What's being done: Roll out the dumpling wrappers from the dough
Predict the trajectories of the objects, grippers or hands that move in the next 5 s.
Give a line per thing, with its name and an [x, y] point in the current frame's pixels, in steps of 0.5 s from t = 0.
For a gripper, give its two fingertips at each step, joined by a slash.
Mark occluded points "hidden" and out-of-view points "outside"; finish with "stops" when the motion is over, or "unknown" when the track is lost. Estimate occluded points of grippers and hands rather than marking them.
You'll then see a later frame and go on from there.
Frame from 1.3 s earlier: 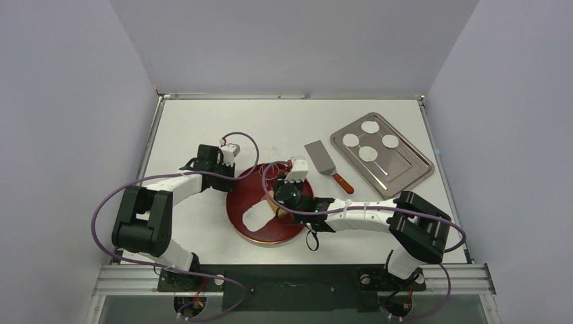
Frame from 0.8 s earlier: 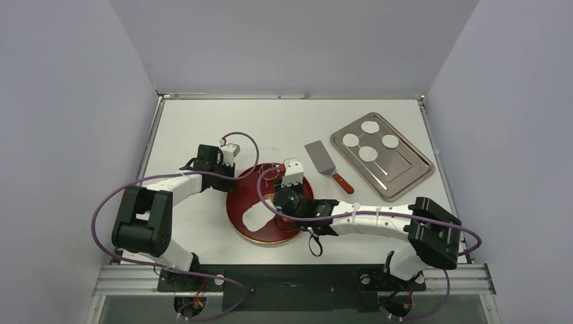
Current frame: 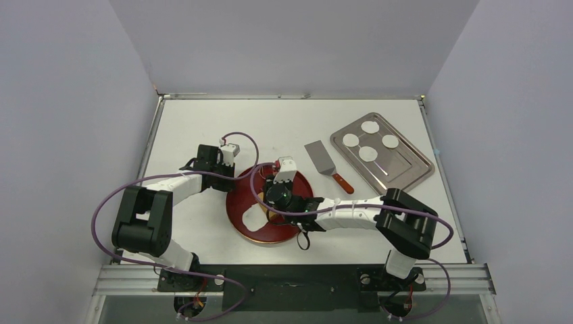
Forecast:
wooden dough roller: [283, 199] [295, 201] [307, 203] [319, 205] stops
right gripper: [278, 194]/[282, 200] [291, 196]/[294, 203] [303, 197]/[306, 205] [315, 199]/[317, 207] [315, 197]/[316, 206] [318, 199]/[318, 209] [320, 195]/[319, 209] [307, 186]/[311, 195] [294, 176]/[302, 180] [284, 174]/[292, 178] [274, 172]/[283, 177]

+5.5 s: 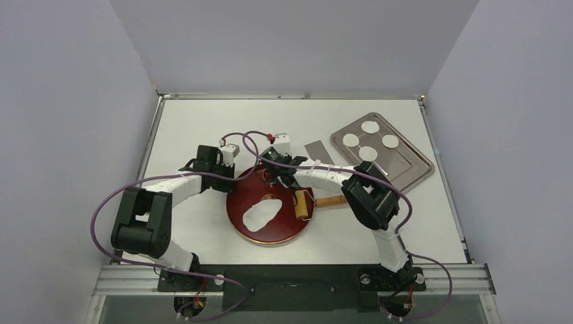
metal ring cutter: [271, 174] [261, 195] [257, 208] [258, 211] [259, 211] [259, 211] [260, 211] stops
left gripper: [228, 191]/[234, 188] [229, 190]/[236, 185] [234, 189]/[241, 182] [239, 188]/[245, 181] [239, 188]/[245, 182] [238, 188]/[243, 181] [238, 188]/[244, 182] [241, 192]/[247, 186] [244, 196]/[250, 189] [246, 199]/[253, 193] [248, 203]/[255, 197]
right gripper: [268, 173]/[276, 178] [260, 190]/[266, 197] [256, 202]/[263, 209] [258, 204]/[265, 212] [259, 205]/[266, 212] [259, 205]/[267, 212] [260, 205]/[267, 212] [262, 205]/[269, 213] stops

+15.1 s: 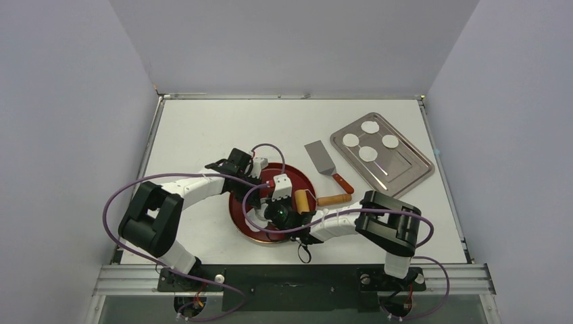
left gripper: [256, 209]/[263, 203] [256, 209]/[263, 203] [256, 209]/[263, 203] [255, 209]/[262, 203] [254, 209]/[262, 204] [255, 210]/[262, 204] [255, 210]/[262, 205] [255, 210]/[262, 205] [247, 199]/[256, 194] [228, 184]/[237, 182] [226, 191]/[235, 190]

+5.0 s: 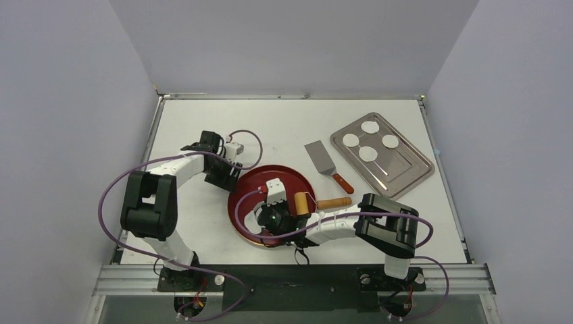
right gripper: [263, 212]/[267, 221] [262, 211]/[266, 220] [257, 210]/[263, 218] [256, 210]/[262, 219] [255, 210]/[261, 219] [256, 210]/[261, 219] [255, 211]/[260, 220] stops

